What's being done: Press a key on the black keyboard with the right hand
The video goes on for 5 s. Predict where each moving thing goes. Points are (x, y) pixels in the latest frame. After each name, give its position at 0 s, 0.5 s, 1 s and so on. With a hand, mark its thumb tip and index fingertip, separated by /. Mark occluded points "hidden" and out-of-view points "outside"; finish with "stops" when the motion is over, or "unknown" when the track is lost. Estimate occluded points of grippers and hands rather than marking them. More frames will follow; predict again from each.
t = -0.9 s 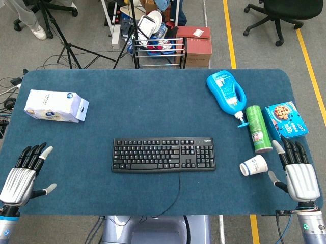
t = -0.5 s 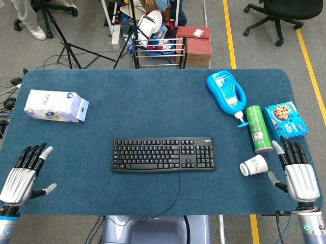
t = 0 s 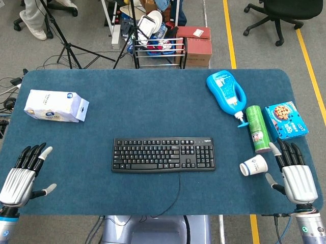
right robot hand: (266, 174)/(270, 143) (257, 171)/(254, 143) (232, 182)/(223, 160) (212, 188)/(199, 171) (203, 187)/(191, 169) (201, 185)/(190, 168) (202, 184)/(191, 167) (202, 183)/(192, 165) (203, 183)/(192, 166) (203, 183)/(192, 165) (211, 176)/(201, 157)

